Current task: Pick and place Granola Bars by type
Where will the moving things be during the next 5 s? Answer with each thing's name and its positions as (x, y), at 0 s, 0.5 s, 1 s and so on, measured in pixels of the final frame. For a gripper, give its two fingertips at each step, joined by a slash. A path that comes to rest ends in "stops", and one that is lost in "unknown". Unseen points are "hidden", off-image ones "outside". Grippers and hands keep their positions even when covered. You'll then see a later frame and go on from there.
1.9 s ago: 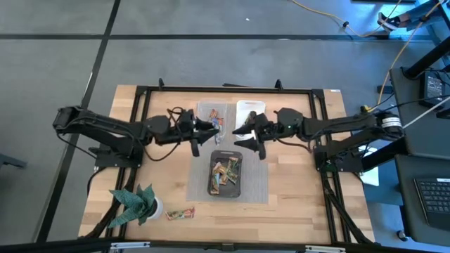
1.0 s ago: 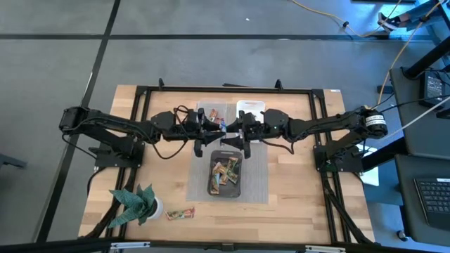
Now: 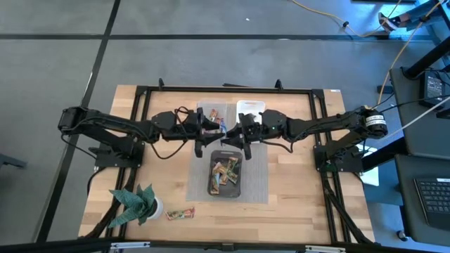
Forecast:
blue granola bar: (223, 133) (234, 127) (241, 126) (248, 124) stops
robot's left gripper: (224, 127)/(225, 134) (213, 130)/(213, 140) (212, 139)/(212, 147) (205, 148)/(205, 157) (201, 160)/(202, 168) (196, 175)/(196, 185) (190, 194)/(192, 204) (187, 199)/(190, 208) (188, 199)/(192, 207) (191, 198)/(196, 206) (186, 204)/(193, 215)
robot's right gripper: (221, 141)/(221, 137) (232, 136)/(233, 132) (247, 127)/(250, 124) stops

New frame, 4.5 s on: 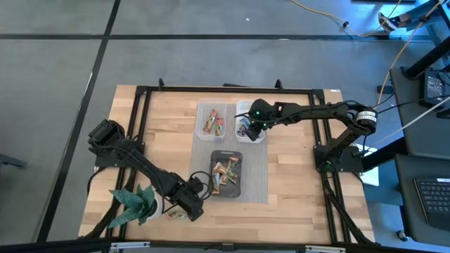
red and green granola bar: (180, 214) hidden hidden hidden hidden hidden hidden hidden hidden (212, 124) (213, 124)
robot's left gripper: (191, 198)/(196, 206) (186, 204)/(193, 215) (183, 206)/(187, 219) (182, 204)/(186, 216) (183, 205)/(185, 212) (183, 206)/(185, 212) (198, 183)/(201, 188) (207, 131)/(211, 135) (210, 114)/(215, 116) (210, 119)/(215, 121) (212, 119)/(217, 121)

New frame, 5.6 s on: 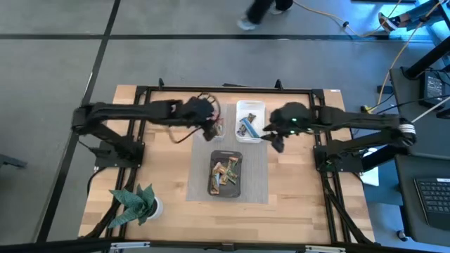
robot's left gripper: (213, 115)/(217, 120) (205, 131)/(206, 137) (185, 129)/(186, 135) (179, 131)/(179, 137) (175, 130)/(175, 135) (177, 132)/(177, 137) stops
robot's right gripper: (260, 137)/(263, 130) (267, 150)/(266, 142) (275, 151)/(273, 144) (282, 150)/(279, 142) (289, 149)/(285, 140) (288, 148)/(285, 139) (285, 150)/(282, 142) (285, 144)/(283, 136) stops

